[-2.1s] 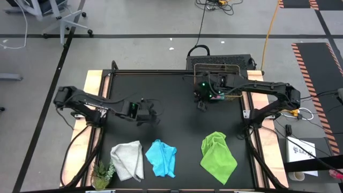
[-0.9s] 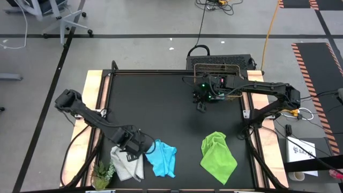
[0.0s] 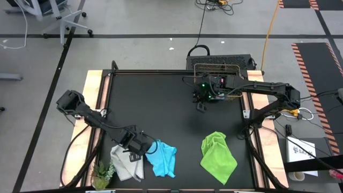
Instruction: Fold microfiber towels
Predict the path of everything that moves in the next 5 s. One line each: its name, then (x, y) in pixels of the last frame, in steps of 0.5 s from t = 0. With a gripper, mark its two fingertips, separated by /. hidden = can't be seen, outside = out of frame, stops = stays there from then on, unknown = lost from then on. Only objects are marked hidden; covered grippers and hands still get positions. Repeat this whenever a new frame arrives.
light grey microfiber towel: (128, 160) (130, 158) (136, 140) (141, 122) (145, 108) (146, 103) (150, 102) (156, 102) stops
robot's left gripper: (138, 143)/(139, 149) (140, 138)/(140, 139) (143, 106)/(143, 106) (144, 93)/(144, 93) (143, 87)/(143, 87) (141, 79)/(141, 79) (154, 78)/(154, 78) (154, 82)/(155, 82) (156, 84)/(156, 84) stops
robot's right gripper: (192, 102)/(193, 98) (193, 100)/(194, 96) (191, 100)/(192, 95) (181, 105)/(181, 100) (166, 108)/(167, 103) (158, 106)/(159, 101) (157, 100)/(159, 96) (166, 95)/(168, 91) (169, 96)/(171, 92) (170, 99)/(172, 94) (173, 100)/(175, 95)

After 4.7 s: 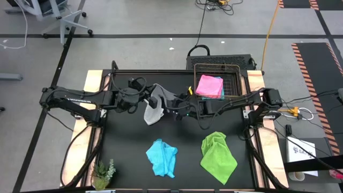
robot's right gripper: (172, 100)/(174, 96) (173, 98)/(175, 93) (166, 100)/(168, 95) (161, 97)/(164, 92) (162, 95)/(165, 90) (166, 97)/(168, 93) (171, 93)/(174, 89) (167, 103)/(169, 99) (163, 99)/(165, 96) (160, 99)/(162, 96) (158, 101)/(159, 99)

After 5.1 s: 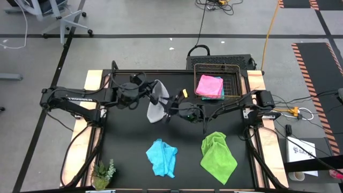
robot's right gripper: (159, 100)/(161, 97) (157, 102)/(158, 99) (158, 104)/(159, 102) (164, 94)/(166, 92) (166, 94)/(168, 92) (169, 92)/(170, 89) (172, 90)/(173, 87) (172, 93)/(173, 90) (175, 99)/(176, 97) (178, 104)/(178, 102) (173, 102)/(173, 101)

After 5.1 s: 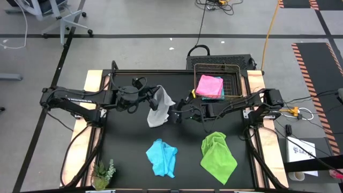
light grey microfiber towel: (159, 107) (159, 107) (159, 107) (158, 109) (158, 110) (167, 117) (171, 118) (173, 118) stops
robot's left gripper: (160, 86)/(160, 86) (160, 86)/(160, 86) (160, 86)/(160, 86) (160, 86)/(160, 86) (157, 88)/(158, 89) (157, 93)/(159, 96) (159, 115)/(161, 117) (160, 128)/(162, 130) (158, 121)/(160, 123) stops
robot's right gripper: (173, 102)/(173, 101) (169, 107)/(170, 107) (166, 110)/(166, 110) (165, 110)/(165, 110) (169, 102)/(169, 102) (179, 94)/(179, 94) (180, 95)/(180, 95) (180, 98)/(180, 98) (180, 100)/(180, 100) (180, 99)/(180, 99) (182, 98)/(182, 98)

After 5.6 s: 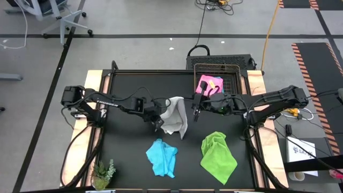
light grey microfiber towel: (174, 117) (175, 117) (175, 117) (175, 117) (172, 117) (156, 112) (158, 96) (156, 90) (159, 85) (157, 82) (154, 82)
robot's left gripper: (156, 116)/(160, 120) (156, 120)/(160, 124) (159, 122)/(160, 123) (160, 120)/(160, 120) (150, 104)/(150, 104) (134, 92)/(134, 92) (122, 81)/(122, 81) (123, 80)/(123, 80) (126, 76)/(126, 76) (121, 61)/(121, 61) (123, 82)/(123, 82)
robot's right gripper: (182, 97)/(182, 97) (182, 97)/(182, 97) (182, 97)/(182, 97) (182, 97)/(182, 97) (180, 104)/(180, 104) (182, 106)/(182, 106) (189, 69)/(189, 69) (188, 66)/(188, 66) (190, 61)/(190, 61) (193, 50)/(193, 50) (182, 74)/(182, 74)

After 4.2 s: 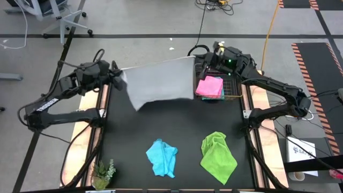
light grey microfiber towel: (159, 81) (156, 82) (155, 88) (158, 105) (161, 109) (159, 104) (159, 100) (161, 100) (162, 100) stops
robot's left gripper: (122, 70)/(122, 70) (122, 63)/(122, 63) (125, 92)/(125, 92) (130, 109)/(130, 109) (131, 117)/(131, 117) (130, 99)/(130, 99) (130, 91)/(130, 91) (130, 90)/(132, 91) (127, 89)/(132, 91) (136, 97)/(140, 99) (133, 104)/(137, 107)
robot's right gripper: (194, 55)/(194, 55) (188, 57)/(188, 57) (181, 90)/(181, 90) (184, 114)/(184, 114) (186, 122)/(186, 122) (185, 99)/(185, 99) (189, 88)/(189, 88) (189, 88)/(189, 88) (190, 87)/(191, 84) (186, 106)/(187, 103) (188, 109)/(188, 109)

